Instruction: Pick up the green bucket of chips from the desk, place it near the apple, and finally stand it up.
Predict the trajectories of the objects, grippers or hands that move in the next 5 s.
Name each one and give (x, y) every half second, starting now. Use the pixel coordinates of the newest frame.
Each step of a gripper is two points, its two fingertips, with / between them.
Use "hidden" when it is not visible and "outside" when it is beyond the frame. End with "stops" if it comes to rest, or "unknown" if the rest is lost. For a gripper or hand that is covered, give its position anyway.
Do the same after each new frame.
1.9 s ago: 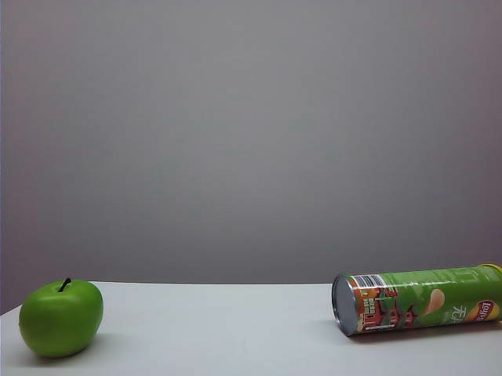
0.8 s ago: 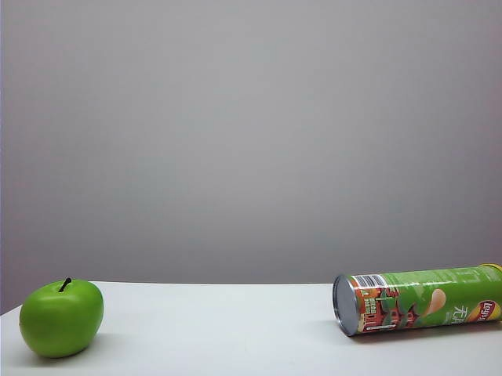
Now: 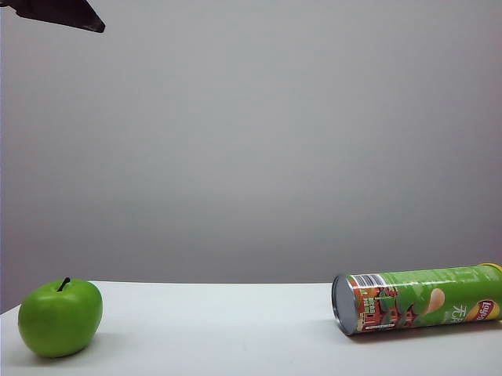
green chips can with yellow lid: (421, 299) (421, 299) (421, 299) (421, 299) (421, 299) (421, 299) (423, 300) (422, 300) (416, 291) (385, 238) (350, 172)
robot's left gripper: (108, 34)/(108, 34) (126, 26)/(126, 26) (156, 55)/(156, 55) (172, 64)/(172, 64) (172, 64)/(172, 64) (174, 60)/(174, 60) (172, 62)/(172, 62) (172, 63)/(172, 63) (171, 65)/(171, 65) (170, 67)/(170, 67) (164, 47)/(164, 47)
robot's right gripper: outside (427, 101)/(445, 112) (435, 180)/(486, 214) (424, 210)/(469, 249) (447, 219)/outside (442, 252)/(493, 292) (448, 280)/(500, 321) (445, 287)/(494, 330) (449, 295)/(479, 322) (395, 209)/(418, 234) (337, 130)/(359, 147)

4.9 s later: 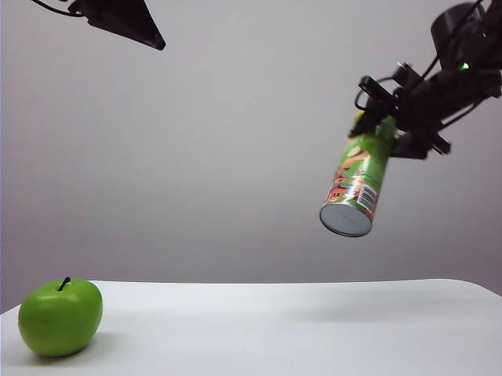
green chips can with yellow lid: (362, 172) (283, 168) (215, 180) (181, 219) (158, 253) stops
robot's left gripper: (166, 50)/(166, 50) (148, 25)/(148, 25) (128, 19)/(128, 19) (119, 14)/(119, 14) (106, 20)/(106, 20) (91, 9)/(91, 9) (87, 11)/(87, 11) (87, 10)/(87, 10) (74, 5)/(74, 5) (9, 15)/(9, 15) outside
robot's right gripper: (346, 135)/(368, 153) (238, 83)/(259, 91) (192, 134)/(214, 140) (142, 164)/(170, 168) (123, 189)/(153, 189) (116, 194)/(154, 192) (116, 214)/(165, 214) (143, 223)/(190, 227) (203, 170)/(246, 183) (367, 72)/(368, 73) outside

